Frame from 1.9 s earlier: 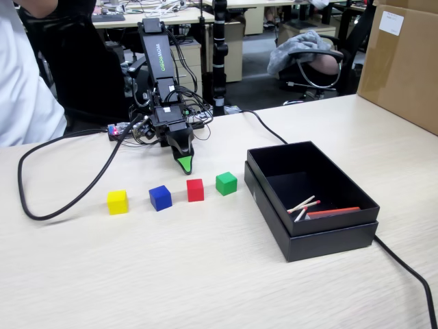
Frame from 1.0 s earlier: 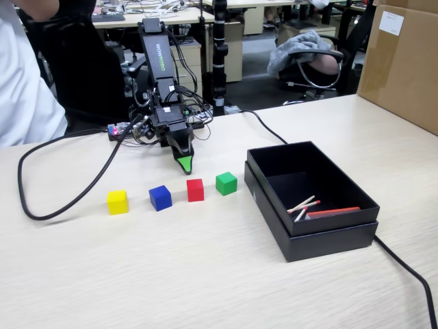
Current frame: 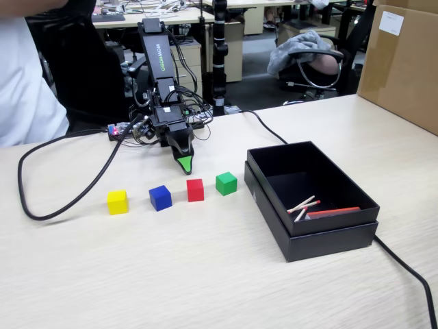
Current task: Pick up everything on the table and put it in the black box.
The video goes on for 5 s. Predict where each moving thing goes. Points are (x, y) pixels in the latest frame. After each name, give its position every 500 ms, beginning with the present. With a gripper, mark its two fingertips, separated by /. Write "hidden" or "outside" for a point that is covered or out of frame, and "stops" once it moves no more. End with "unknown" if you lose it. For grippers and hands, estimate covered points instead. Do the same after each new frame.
yellow cube: (118, 202) (118, 202) (118, 202) (118, 202) (118, 202) (129, 199) (186, 183) (242, 168) (287, 160) (287, 185) (287, 195)
black robot gripper: (188, 173)/(188, 171) (173, 165)/(169, 164) (158, 157)/(149, 157) (135, 159)/(122, 165) (114, 183)/(99, 198) (130, 197)/(120, 214) (183, 182)/(184, 195) (237, 168)/(248, 177) (279, 160)/(301, 164) (276, 176)/(304, 174) (246, 180)/(269, 179)

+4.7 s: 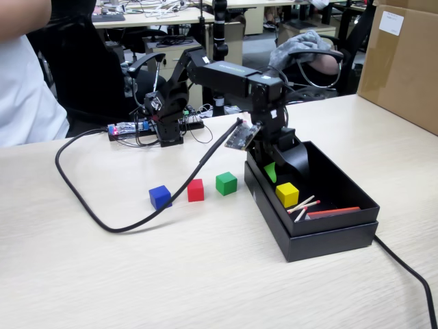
blue cube: (160, 198) (160, 198) (160, 198) (160, 198) (160, 194) (209, 183) (290, 169) (292, 181) stops
black robot gripper: (274, 182)/(306, 178) (227, 178)/(245, 180) (180, 174)/(183, 182) (161, 185)/(160, 199) (160, 192)/(159, 206) (206, 183)/(211, 193) (283, 168)/(300, 175) (278, 176)/(306, 178) (211, 145)/(224, 146) (193, 167)/(196, 178) (193, 187)/(195, 201)

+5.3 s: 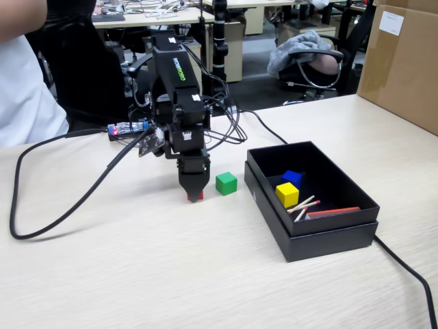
red cube: (195, 189) (240, 139) (289, 174) (312, 189) (317, 190) stops
green cube: (227, 184) (227, 184) (227, 184) (227, 184) (227, 184) (227, 184) (232, 172) (283, 151) (286, 167) (287, 176) (287, 176)
red-tipped matchstick: (305, 206) (305, 206) (307, 209) (308, 212) (309, 216) stops
black robot gripper: (194, 189)/(194, 202) (232, 140)/(246, 147) (273, 165)/(301, 166) (263, 172)/(291, 177) (220, 168)/(237, 181) (220, 183)/(235, 202) (227, 173)/(235, 183) (276, 151)/(294, 160) (275, 145)/(300, 141) (232, 145)/(250, 137) (171, 156)/(171, 154)

